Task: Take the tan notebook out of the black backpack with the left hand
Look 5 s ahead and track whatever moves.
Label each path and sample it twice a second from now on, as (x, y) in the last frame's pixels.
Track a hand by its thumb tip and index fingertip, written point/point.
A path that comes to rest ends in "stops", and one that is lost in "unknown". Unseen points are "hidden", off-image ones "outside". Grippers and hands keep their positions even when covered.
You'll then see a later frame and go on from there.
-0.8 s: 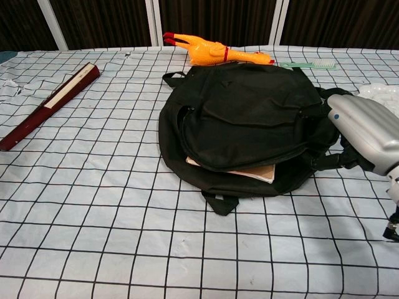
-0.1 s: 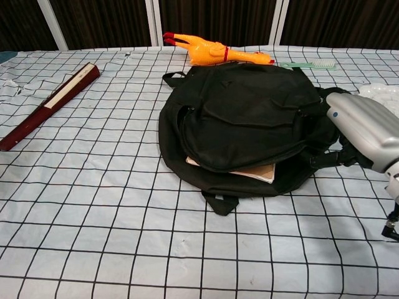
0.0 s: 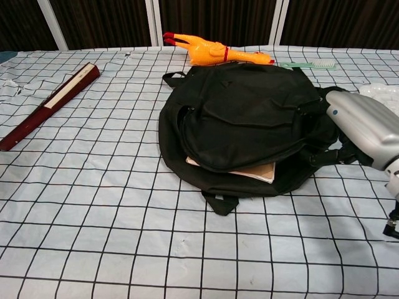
tan spiral notebook: (238, 143) (238, 143) (238, 143) (238, 143) (238, 143) (238, 143) (238, 143) (238, 143) (239, 142) (242, 139) (244, 127)
black backpack: (249, 130) (249, 129) (252, 120) (255, 110) (255, 105) (257, 103) (258, 102) stops
left robot hand: outside outside (56, 167)/(91, 103) (103, 158)/(135, 101) (159, 160)/(187, 112) (180, 168)/(209, 125) (186, 168)/(215, 128) (189, 167)/(216, 132) (196, 165)/(216, 142) (204, 157)/(216, 148) (210, 131)/(217, 125)
right robot hand: (294, 153)/(297, 111) (304, 107)/(305, 81) (308, 64)/(309, 43) (308, 39)/(312, 19) (311, 31)/(316, 10) (320, 27)/(324, 5) (325, 27)/(329, 4) (327, 28)/(331, 5) (328, 30)/(332, 7) (328, 31)/(332, 7) (331, 29)/(335, 5)

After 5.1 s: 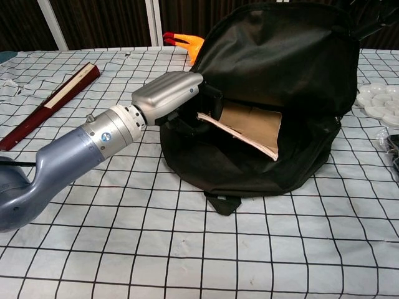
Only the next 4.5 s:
tan spiral notebook: (244, 124) (245, 95) (208, 40) (162, 4) (135, 2) (174, 13) (212, 49) (183, 118) (181, 137) (181, 137)
black backpack: (260, 101) (262, 98) (262, 105) (257, 117) (252, 130) stops
left robot hand: (211, 126)/(217, 119) (218, 81)/(213, 67) outside outside outside outside outside (124, 65)/(153, 16) outside outside
right robot hand: (332, 29)/(336, 5) (339, 26)/(343, 2) (343, 44)/(343, 17) (339, 82)/(329, 56) (353, 101)/(345, 77) (388, 67)/(398, 41) outside outside outside outside

